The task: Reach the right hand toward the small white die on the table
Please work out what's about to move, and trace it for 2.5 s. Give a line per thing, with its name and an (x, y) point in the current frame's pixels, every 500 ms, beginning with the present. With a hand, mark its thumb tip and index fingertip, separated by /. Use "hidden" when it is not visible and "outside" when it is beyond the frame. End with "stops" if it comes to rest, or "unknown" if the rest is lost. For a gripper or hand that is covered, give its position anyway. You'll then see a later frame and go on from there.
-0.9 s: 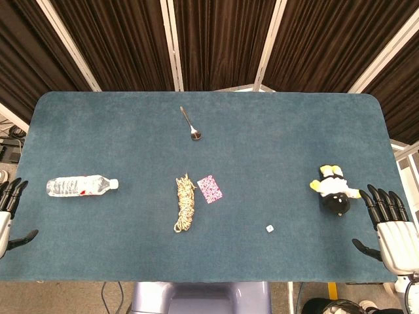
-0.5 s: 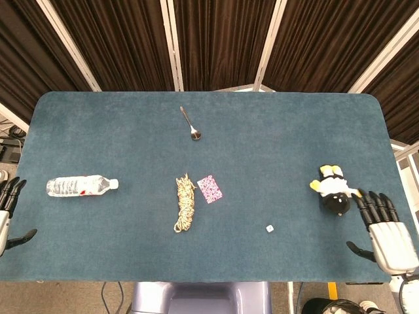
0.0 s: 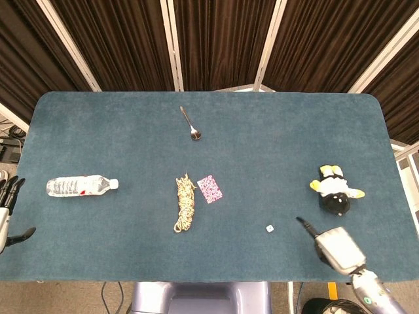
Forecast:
right robot hand: (316, 244)/(297, 218) (294, 249)/(275, 228) (293, 248)/(273, 226) (290, 250)/(270, 228) (293, 249)/(274, 225) (297, 243)/(279, 218)

